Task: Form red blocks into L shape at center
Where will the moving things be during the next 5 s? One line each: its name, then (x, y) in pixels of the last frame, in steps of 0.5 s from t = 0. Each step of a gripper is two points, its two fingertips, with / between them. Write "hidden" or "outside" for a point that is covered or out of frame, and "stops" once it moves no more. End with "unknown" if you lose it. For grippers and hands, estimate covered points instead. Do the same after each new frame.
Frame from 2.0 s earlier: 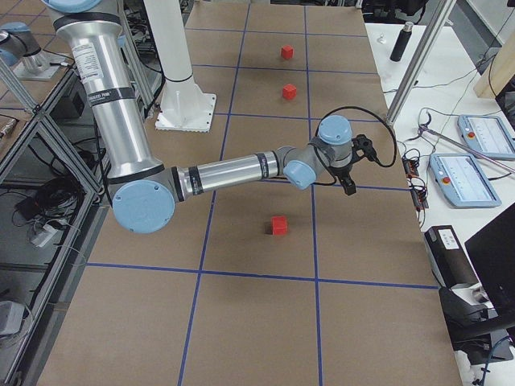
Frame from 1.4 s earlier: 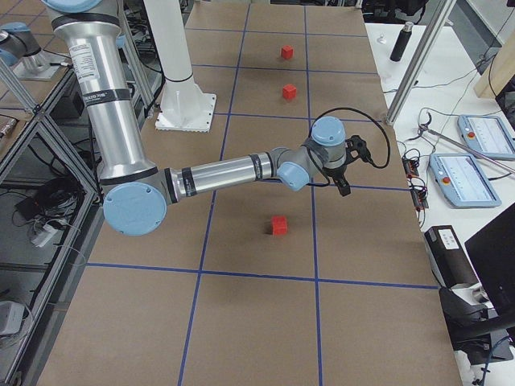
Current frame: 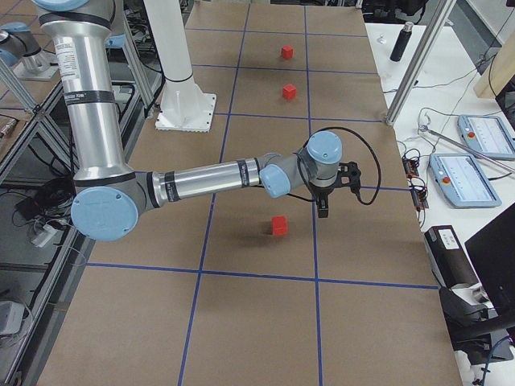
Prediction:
red cube: (279, 225) (279, 225) (279, 225) (279, 225) (279, 225) (279, 225) (279, 225) (282, 199) (285, 165) (288, 130) (285, 119)
robot's right gripper: (319, 188)/(321, 213) (303, 193)/(305, 217) (289, 205)/(295, 228) (280, 207)/(286, 229) (278, 206)/(284, 227) (278, 210)/(282, 230) (276, 215)/(281, 234) (276, 219)/(279, 230) (290, 180)/(292, 191) (290, 126)/(290, 135) (281, 104)/(280, 112)

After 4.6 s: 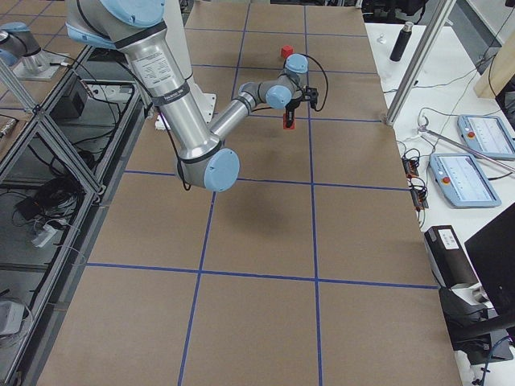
red cube: (289, 121) (283, 118) (278, 114) (272, 110) stops
robot's left gripper: outside/(289, 1) outside/(288, 2) outside/(288, 2) outside/(288, 2) outside/(288, 2) outside/(288, 2) outside/(291, 3) (289, 21)/(294, 26) (276, 52)/(286, 58) (276, 71)/(287, 78) (281, 76)/(291, 84)
robot's right gripper: (287, 117)/(287, 126) (280, 103)/(279, 110) (274, 103)/(273, 111) (271, 106)/(270, 113) (271, 108)/(269, 115) (270, 106)/(268, 117) (273, 102)/(271, 114) (284, 106)/(281, 121) (289, 117)/(286, 133) stops

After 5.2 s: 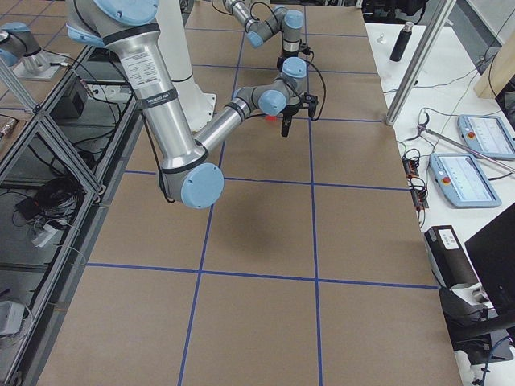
robot's left gripper: (281, 78)/(292, 86) (285, 82)/(295, 90) (286, 84)/(296, 93) (286, 89)/(293, 95) (292, 91)/(296, 97) (296, 100)/(297, 107) (290, 107)/(290, 113) (285, 110)/(284, 116) stops

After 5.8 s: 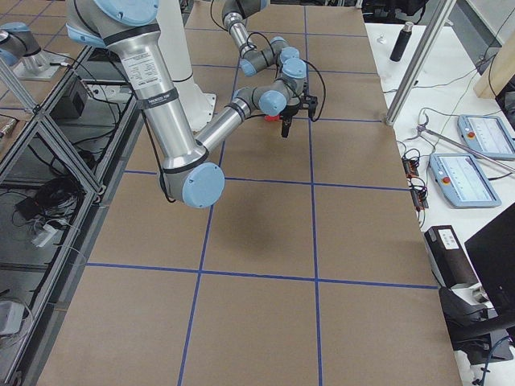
robot's left gripper: (282, 108)/(280, 118) (283, 103)/(282, 115) (285, 86)/(284, 97) (284, 57)/(282, 66) (279, 37)/(281, 45) (276, 38)/(283, 45) (277, 42)/(284, 49) (280, 45)/(287, 53) (284, 47)/(291, 55) stops

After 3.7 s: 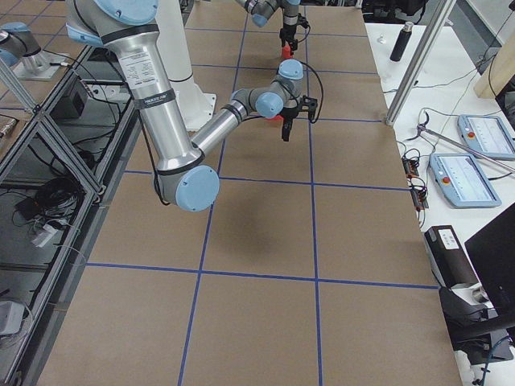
robot's left gripper: (282, 46)/(290, 54) (285, 46)/(292, 54) (286, 46)/(293, 53) (288, 47)/(292, 52) (289, 43)/(294, 47) (284, 53)/(290, 57) (284, 72)/(293, 75) (280, 88)/(290, 91) (279, 94)/(289, 96) stops

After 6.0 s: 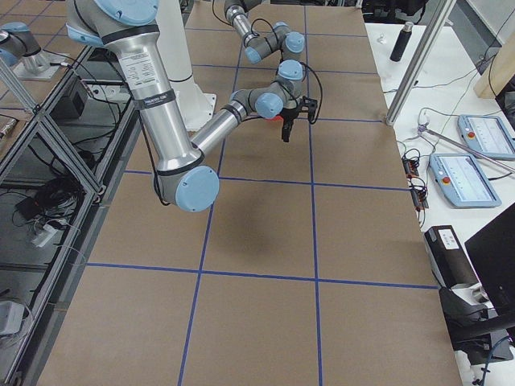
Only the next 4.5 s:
robot's left gripper: (277, 99)/(286, 101) (276, 99)/(286, 101) (276, 100)/(286, 101) (273, 98)/(289, 100) (274, 96)/(290, 99) (272, 94)/(288, 97) (268, 95)/(284, 99) (264, 96)/(281, 99) (261, 96)/(277, 101) (260, 97)/(276, 101)

